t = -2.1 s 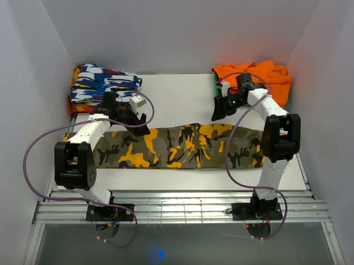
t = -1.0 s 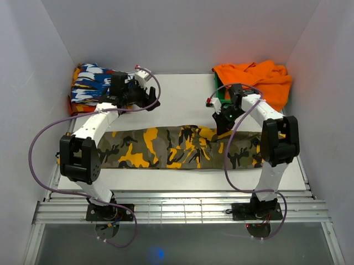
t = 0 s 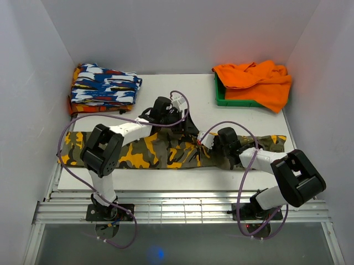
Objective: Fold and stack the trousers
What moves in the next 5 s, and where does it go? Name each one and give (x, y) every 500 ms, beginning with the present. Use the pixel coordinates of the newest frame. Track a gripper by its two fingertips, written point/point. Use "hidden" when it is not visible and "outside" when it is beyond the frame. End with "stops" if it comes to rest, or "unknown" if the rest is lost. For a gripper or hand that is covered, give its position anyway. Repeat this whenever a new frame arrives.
robot's left gripper: (191, 133)/(199, 132) (192, 138)/(201, 135) (195, 137)/(203, 133) (200, 138)/(208, 133) (203, 139)/(210, 133) (205, 141)/(211, 135) (207, 140)/(210, 138) (210, 141)/(213, 139) (209, 126)/(209, 126) (211, 116)/(211, 116) (207, 112)/(213, 110)
robot's right gripper: (217, 145)/(217, 145) (215, 149)/(219, 138) (216, 150)/(217, 149) (216, 148)/(219, 139) (220, 153)/(221, 150) (220, 155)/(225, 145) (223, 154)/(227, 147) (222, 157)/(224, 152) stops

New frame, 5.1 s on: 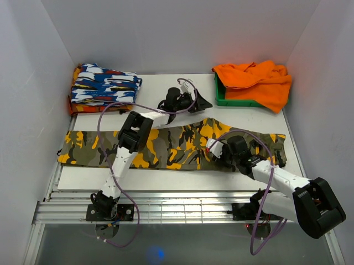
camouflage trousers: (177, 148) (177, 148) (177, 148) (180, 146) (185, 146) (189, 146) (190, 146) (186, 145) (176, 144) (178, 144) (182, 145)
robot's left gripper: (205, 108)/(211, 106) (156, 82)/(167, 83) (123, 126)/(133, 126) (106, 143)/(116, 139) (78, 145)/(91, 140) (69, 157)/(82, 151) (76, 157)/(83, 153) (82, 152)/(82, 152) (60, 137)/(60, 137) (68, 144)/(68, 144) (64, 151)/(74, 145)
robot's right gripper: (221, 159)/(225, 152) (221, 135)/(231, 123) (227, 147)/(234, 144) (235, 144)/(242, 142) (250, 146)/(258, 144) (253, 146)/(263, 144) (251, 147)/(261, 144) (247, 147)/(256, 143) (232, 142)/(242, 137) (236, 150)/(246, 145) (248, 154)/(259, 150)

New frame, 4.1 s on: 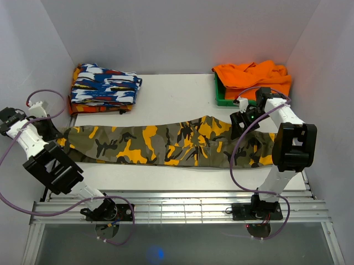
camouflage trousers: (175, 144) (179, 144) (183, 145) (183, 145) (182, 145) (180, 145) (178, 144) (180, 144) (187, 143) (195, 143) (200, 143)
robot's left gripper: (63, 136)/(63, 136) (67, 145)/(68, 145) (66, 152)/(76, 146) (67, 153)/(78, 147) (65, 155)/(75, 150) (66, 153)/(71, 150) (66, 151)/(66, 151) (63, 138)/(63, 138) (88, 120)/(88, 120) (130, 117)/(130, 117) (161, 132)/(161, 132)
robot's right gripper: (232, 138)/(242, 134) (238, 155)/(249, 151) (248, 154)/(259, 150) (246, 156)/(256, 150) (241, 156)/(251, 150) (238, 155)/(247, 149) (235, 154)/(244, 149) (233, 154)/(243, 149) (234, 137)/(245, 132) (252, 141)/(264, 139) (259, 145)/(273, 144)

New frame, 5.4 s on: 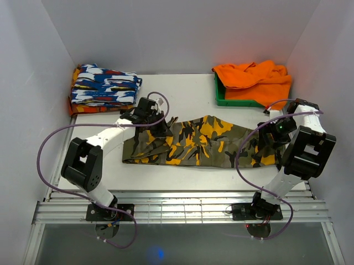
camouflage trousers: (203, 144) (206, 144) (209, 144) (209, 144) (209, 144) (209, 145) (209, 145) (207, 144) (198, 142) (183, 138) (186, 137)
robot's left gripper: (172, 135)/(172, 135) (187, 139)/(187, 139) (192, 142)/(192, 142) (194, 146)/(197, 145) (190, 137)/(197, 137) (129, 130)/(136, 125) (129, 149)/(134, 144) (135, 147)/(136, 146) (120, 136)/(120, 136) (124, 119)/(124, 119) (135, 112)/(135, 112)
robot's right gripper: (259, 149)/(273, 148) (258, 153)/(269, 152) (258, 154)/(269, 153) (257, 154)/(268, 153) (246, 139)/(255, 137) (196, 142)/(200, 136) (193, 155)/(195, 153) (193, 155)/(195, 153) (216, 140)/(224, 135) (249, 143)/(262, 146) (249, 144)/(256, 146)

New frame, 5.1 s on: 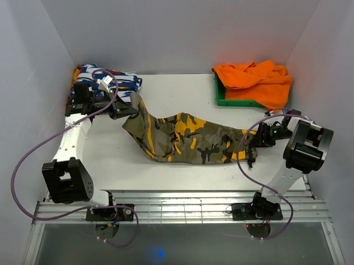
camouflage trousers: (187, 137) (197, 137) (201, 140) (204, 141) (206, 142) (208, 141) stops
robot's left gripper: (137, 111)/(137, 111) (173, 105)/(173, 105) (214, 120)/(214, 120) (230, 134)/(230, 134) (234, 136)/(234, 136) (244, 137)/(244, 137) (243, 147)/(243, 147) (244, 144)/(247, 144) (226, 137)/(239, 134) (185, 119)/(191, 120) (181, 157)/(182, 155)
robot's right gripper: (249, 144)/(253, 146) (244, 148)/(245, 148) (242, 149)/(242, 149) (241, 149)/(242, 149) (241, 149)/(241, 149) (241, 149)/(241, 149) (240, 150)/(240, 150) (240, 150)/(240, 150) (257, 134)/(268, 137) (229, 133)/(235, 134) (226, 154)/(231, 159)

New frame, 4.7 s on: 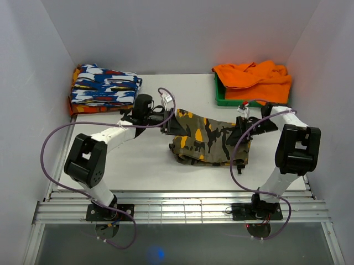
camouflage trousers: (209, 141) (209, 140) (209, 139) (209, 139) (208, 137) (207, 137) (207, 137) (207, 137) (209, 137) (207, 134) (199, 126)
robot's left gripper: (185, 134)/(187, 133) (179, 156)/(181, 154) (175, 146)/(177, 144) (185, 117)/(188, 115) (177, 114)/(182, 110) (158, 119)/(169, 115) (163, 143)/(175, 136) (167, 152)/(178, 144) (171, 154)/(183, 145) (176, 148)/(176, 147) (168, 135)/(169, 135)
robot's right gripper: (225, 143)/(230, 144) (226, 152)/(231, 159) (228, 144)/(233, 149) (224, 125)/(229, 127) (220, 120)/(227, 122) (239, 118)/(253, 121) (237, 152)/(249, 162) (238, 146)/(249, 157) (240, 151)/(244, 155) (236, 151)/(237, 152) (224, 133)/(225, 133)

